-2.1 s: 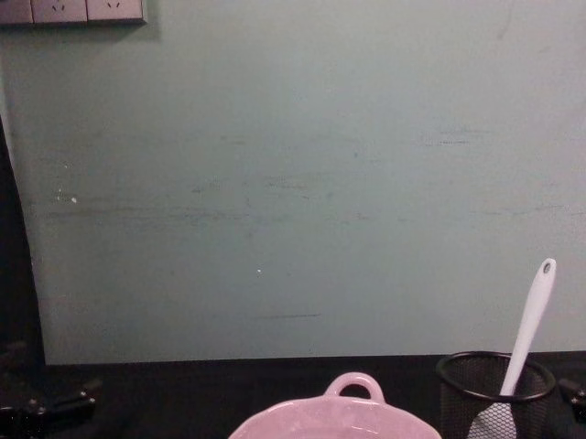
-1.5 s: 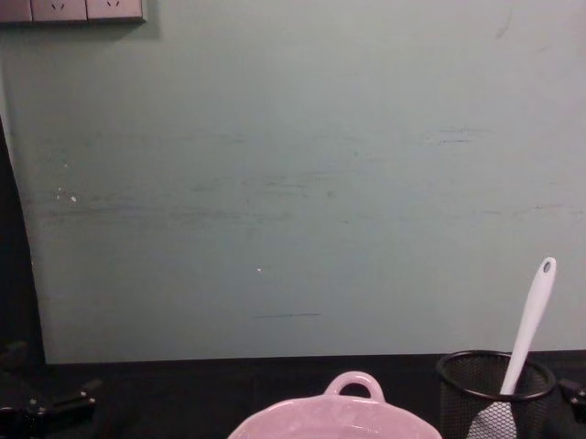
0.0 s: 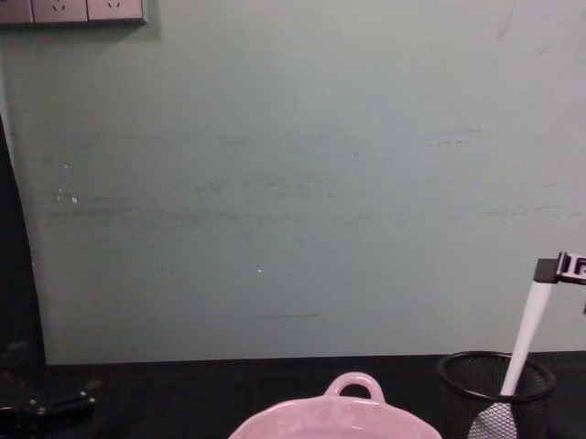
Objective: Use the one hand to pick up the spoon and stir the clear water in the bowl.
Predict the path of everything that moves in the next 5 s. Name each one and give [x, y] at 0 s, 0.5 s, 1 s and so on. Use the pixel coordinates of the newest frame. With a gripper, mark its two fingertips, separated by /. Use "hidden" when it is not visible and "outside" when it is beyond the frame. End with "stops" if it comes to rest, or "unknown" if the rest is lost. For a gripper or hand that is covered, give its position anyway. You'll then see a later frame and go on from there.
white silicone spatula: [515, 371] [515, 371] [515, 371] [515, 371] [514, 366] [500, 340] [448, 314] [395, 287] [354, 282] [346, 348] [311, 361]
robot's right gripper: [542, 270]/outside [517, 277]/[566, 306] [509, 275]/[557, 304] [517, 281]/[548, 299] [533, 288]/[541, 293] [531, 239]/[538, 242] [523, 104]/[530, 105] [396, 98]/[403, 98] [357, 199]/[364, 197] [348, 268]/[354, 264] [301, 282]/[309, 278]

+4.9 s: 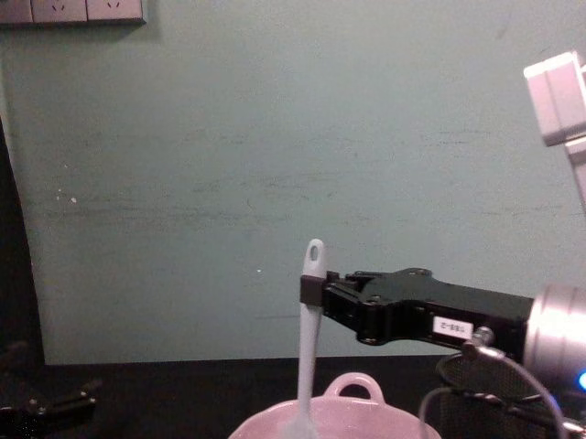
white silicone spatula: [307, 366] [327, 342] [361, 348] [306, 358] [308, 344] [326, 356] [328, 357] [312, 346] [307, 352] [301, 357] [329, 342]
robot's right gripper: [309, 286]/[316, 283] [323, 263]/[331, 259] [352, 266]/[359, 261] [301, 284]/[309, 281] [317, 259]/[325, 256] [357, 262]/[364, 258] [300, 275]/[309, 271] [308, 269]/[317, 265] [361, 255]/[370, 251] [313, 280]/[322, 276] [301, 257]/[310, 253]

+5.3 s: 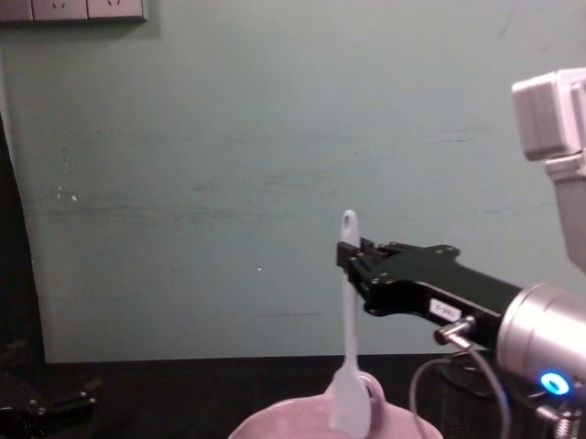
white silicone spatula: [351, 329] [338, 366] [296, 365] [338, 345] [346, 355] [299, 359] [331, 348] [374, 353] [310, 372] [316, 350] [323, 360]
robot's right gripper: [345, 250]/[354, 247] [349, 279]/[357, 275] [280, 285]/[289, 282] [335, 268]/[344, 266] [353, 266]/[362, 263] [296, 280]/[304, 277] [326, 269]/[335, 266] [367, 272]/[375, 269] [309, 288]/[317, 286] [316, 273]/[325, 270] [361, 267]/[370, 264]

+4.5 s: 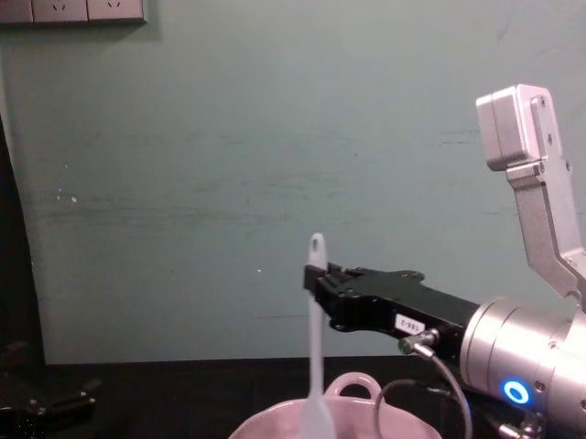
white silicone spatula: [316, 350] [323, 360] [316, 363] [320, 350] [351, 345] [381, 323] [438, 257] [521, 242] [530, 300] [522, 345] [519, 364]
robot's right gripper: [316, 273]/[325, 270] [361, 267]/[370, 264] [310, 279]/[320, 277] [304, 272]/[313, 269] [349, 268]/[358, 265] [382, 234]/[390, 233] [455, 152]/[463, 155] [563, 138]/[570, 142] [557, 211]/[563, 214] [539, 263]/[546, 266] [534, 287]/[540, 290]

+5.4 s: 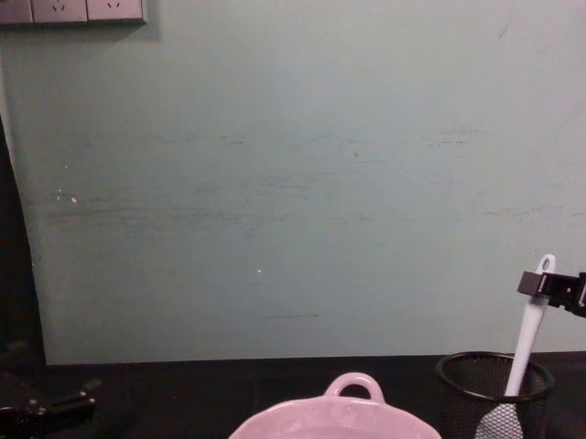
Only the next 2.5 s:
robot's right gripper: [527, 282]/[542, 290] [513, 275]/[552, 294] [520, 290]/[578, 294] outside outside outside

